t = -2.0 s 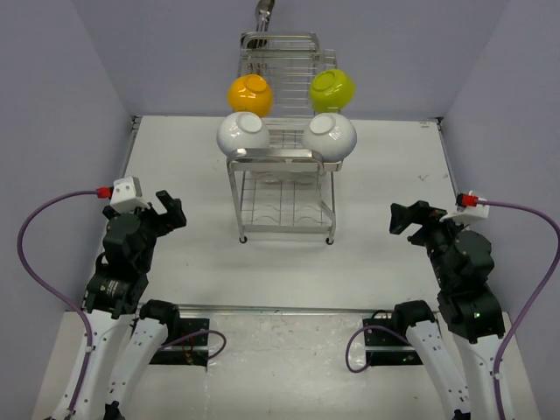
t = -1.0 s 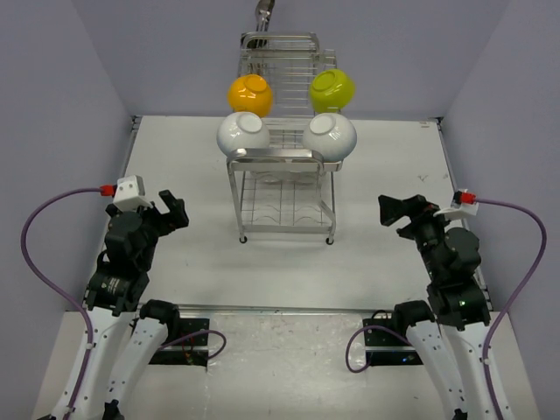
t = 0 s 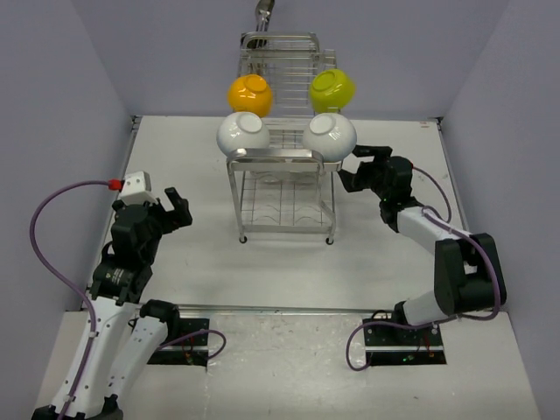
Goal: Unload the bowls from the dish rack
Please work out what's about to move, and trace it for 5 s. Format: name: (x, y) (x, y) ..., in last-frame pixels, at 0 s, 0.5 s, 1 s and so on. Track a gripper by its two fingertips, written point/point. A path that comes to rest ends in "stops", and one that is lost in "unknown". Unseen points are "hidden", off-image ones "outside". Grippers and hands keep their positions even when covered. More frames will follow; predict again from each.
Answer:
small cream bowl: (304, 169) (304, 169) (304, 169) (304, 169) (304, 169) (304, 168) (304, 167) (306, 163) (327, 155) (370, 160) (388, 185)
robot's right gripper: (344, 145)/(337, 169) (326, 151)/(319, 170) (322, 152)/(318, 166) (317, 155)/(315, 160) (314, 155)/(314, 158) (315, 156)/(314, 158) (316, 152)/(315, 154) (317, 143)/(316, 145) (333, 139)/(333, 140) (367, 147)/(368, 148) (382, 188)/(383, 189)

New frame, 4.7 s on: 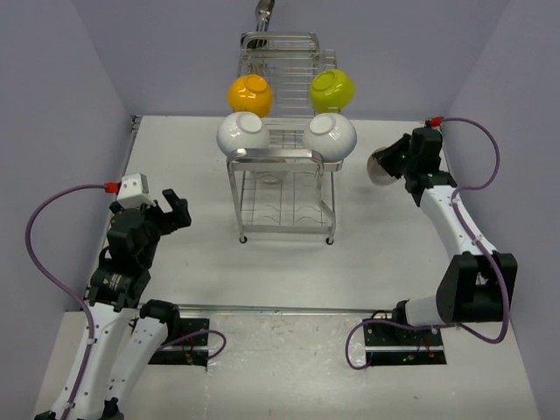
small cream bowl: (382, 166) (391, 194) (392, 207) stops
robot's left gripper: (151, 207)/(185, 200) (150, 207)/(184, 200) (150, 207)/(184, 200) (168, 205)/(198, 195) (200, 199)/(210, 177) (229, 185)/(226, 160) (246, 165)/(244, 141) (253, 169)/(253, 146) (261, 168)/(262, 152) (260, 165)/(261, 153) (264, 160)/(265, 155)
robot's right gripper: (375, 156)/(377, 157) (383, 205)/(385, 206) (374, 203)/(385, 205) (370, 176)/(397, 182) (379, 191)/(410, 198) (382, 200)/(412, 203) stops

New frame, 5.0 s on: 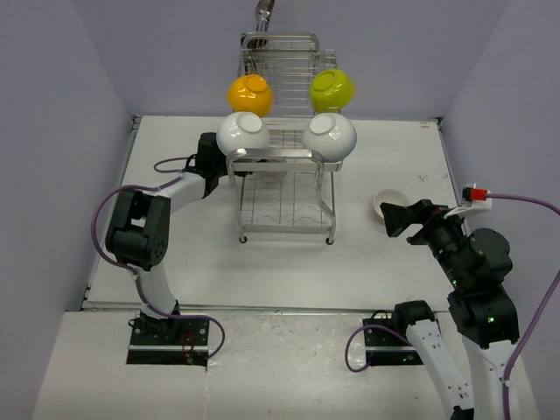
small cream bowl: (268, 169) (268, 169) (268, 169) (269, 168) (270, 166) (275, 163) (278, 163) (280, 163) stops
robot's left gripper: (264, 160)/(265, 155) (264, 160)/(264, 156) (260, 162)/(261, 154) (259, 162)/(260, 153) (259, 159)/(260, 152) (259, 156)/(259, 152) (259, 154)/(259, 152) (265, 150)/(265, 149) (271, 149)/(271, 149) stops

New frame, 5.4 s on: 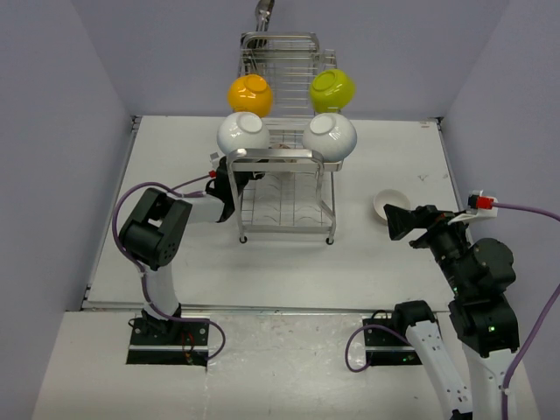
small cream bowl: (283, 161) (284, 157) (286, 151) (287, 151) (287, 151) (287, 151) (285, 150) (282, 148) (279, 150) (270, 152) (270, 156)
robot's left gripper: (270, 150)/(269, 150) (268, 142)/(268, 142) (271, 142)/(271, 142) (259, 155)/(269, 143) (256, 144)/(264, 136) (262, 150)/(267, 145) (265, 147)/(267, 146) (263, 149)/(263, 149) (260, 156)/(260, 156) (251, 156)/(252, 156) (246, 135)/(246, 135)

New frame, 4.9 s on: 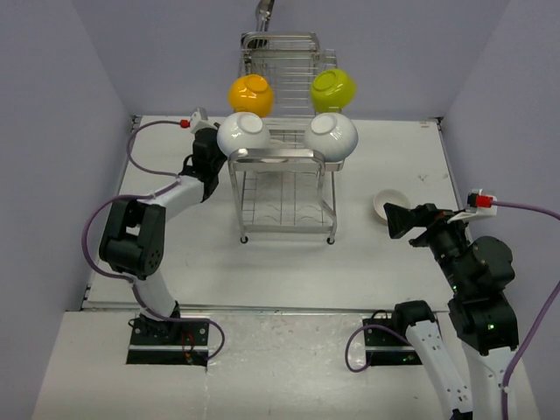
small cream bowl: (270, 156) (270, 157) (270, 157) (270, 156) (252, 151) (193, 162) (206, 217) (253, 264) (285, 275) (297, 265) (306, 263)
robot's left gripper: (245, 135)/(245, 135) (243, 146)/(252, 139) (247, 158)/(257, 152) (257, 162)/(257, 162) (241, 159)/(241, 159) (169, 173)/(170, 172) (183, 214)/(184, 213) (244, 277)/(245, 278) (267, 267)/(267, 267) (280, 256)/(280, 256) (281, 256)/(282, 256)
robot's right gripper: (388, 203)/(418, 205) (387, 203)/(418, 205) (387, 203)/(418, 205) (387, 203)/(418, 205) (387, 203)/(418, 205) (381, 207)/(410, 205) (361, 236)/(382, 224) (362, 247)/(386, 239) (352, 248)/(379, 241) (306, 275)/(334, 261) (316, 258)/(318, 257)

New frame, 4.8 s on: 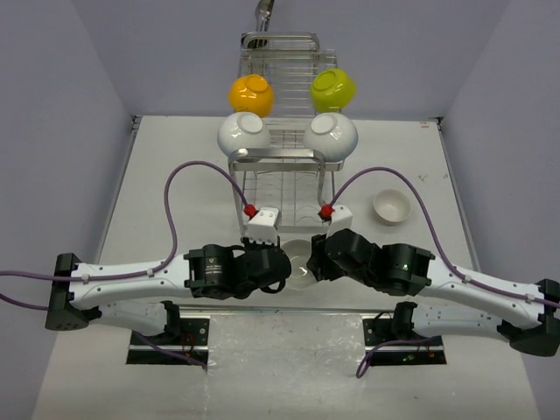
small cream bowl: (297, 264) (318, 262) (370, 229) (396, 200) (398, 193) (394, 198) stops
robot's left gripper: (279, 256)/(280, 257) (259, 244)/(286, 247) (201, 233)/(232, 225) (184, 227)/(217, 216) (168, 219)/(198, 206) (178, 215)/(208, 205) (180, 215)/(210, 206) (181, 215)/(211, 206) (164, 197)/(195, 183) (133, 123)/(153, 101) (184, 107)/(181, 94)
robot's right gripper: (309, 263)/(320, 259) (334, 256)/(336, 255) (389, 237)/(391, 237) (412, 206)/(415, 207) (410, 204)/(412, 205) (406, 207)/(410, 210) (405, 201)/(416, 209) (409, 212)/(411, 213) (407, 198)/(418, 206) (401, 181)/(420, 193) (381, 190)/(400, 198)

